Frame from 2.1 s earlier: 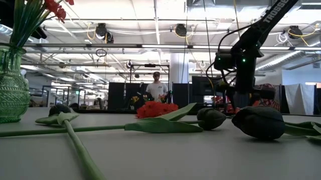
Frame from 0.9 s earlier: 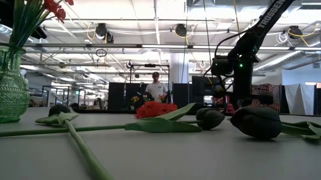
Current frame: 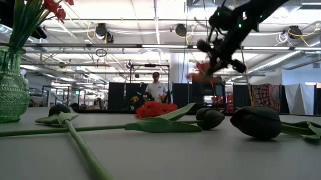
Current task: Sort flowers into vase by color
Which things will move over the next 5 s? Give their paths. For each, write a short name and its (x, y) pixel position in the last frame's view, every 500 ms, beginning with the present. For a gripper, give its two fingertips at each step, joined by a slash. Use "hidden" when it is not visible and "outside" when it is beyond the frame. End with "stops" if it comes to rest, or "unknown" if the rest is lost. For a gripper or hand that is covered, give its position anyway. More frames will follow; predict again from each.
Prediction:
red flower sprig with green stem: (203, 76) (176, 41) (161, 27) (155, 22) (155, 23) (155, 25) (157, 21) (158, 21) (158, 21) (157, 20) (156, 16)
robot's left gripper: (46, 38)/(40, 38) (46, 38)/(40, 38) (46, 38)/(40, 38) (46, 38)/(40, 38) (46, 38)/(40, 38) (57, 23)/(52, 23) outside outside outside outside outside
robot's right gripper: (206, 77)/(207, 77) (176, 46)/(176, 47) (156, 25)/(156, 26) (153, 21)/(153, 21) (153, 28)/(154, 28) (153, 26)/(153, 26) (153, 15)/(153, 16) (151, 9)/(152, 9) outside outside outside

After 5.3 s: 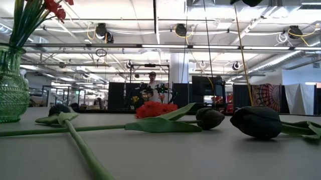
red flower sprig with green stem: (155, 14) (151, 14) (134, 12) (134, 13) (131, 13) (113, 11) (83, 9) (47, 10) (13, 14) (30, 8) (50, 12)
robot's left gripper: outside outside outside outside outside outside outside outside outside outside (57, 9)/(57, 8)

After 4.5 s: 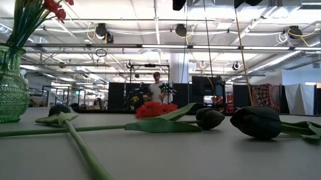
red flower sprig with green stem: (30, 8) (50, 12) (53, 11) (48, 11) (73, 20) (73, 22) (70, 17) (67, 14) stops
robot's left gripper: outside (57, 9)/(57, 8) (58, 10)/(58, 10) outside (73, 14)/(72, 14) (75, 25)/(75, 25) (70, 7)/(70, 6) (62, 9)/(62, 8) (61, 8)/(61, 7) (65, 5)/(65, 4) (67, 12)/(67, 11)
robot's right gripper: outside outside outside outside outside outside outside outside (154, 12)/(153, 21) (153, 19)/(154, 26) (153, 20)/(154, 26)

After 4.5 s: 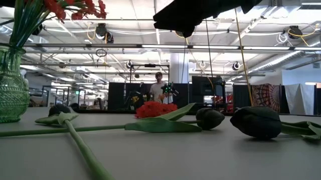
red flower sprig with green stem: (66, 12) (68, 13) (71, 14) (73, 15) (71, 11) (63, 10) (51, 11) (40, 11) (30, 12) (16, 16) (13, 19)
robot's left gripper: (65, 5)/(65, 4) (67, 12)/(67, 11) (71, 12)/(70, 11) (73, 11)/(73, 10) outside outside outside outside outside outside outside

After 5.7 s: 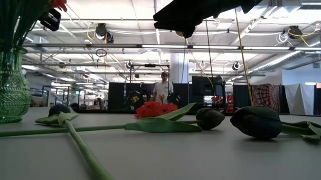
robot's left gripper: outside outside outside (66, 2)/outside outside outside outside (118, 31)/(119, 32) (129, 66)/(126, 69) (130, 85)/(124, 89) (142, 88)/(135, 94)

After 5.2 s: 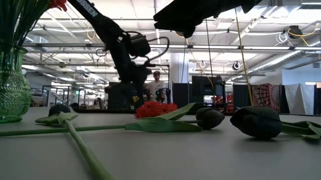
red flower sprig with green stem: (156, 110) (156, 110) (156, 110) (159, 110) (161, 111) (162, 111) (164, 111) (164, 111) (170, 111) (175, 109) (173, 107)
robot's left gripper: (141, 96)/(133, 102) (147, 101)/(139, 107) (146, 108)/(138, 114) (152, 105)/(146, 109) (152, 105)/(148, 108) (154, 106)/(149, 110) (153, 109)/(147, 113) (157, 107)/(151, 112) (156, 110)/(153, 112) (155, 111)/(155, 111) (148, 102)/(148, 102)

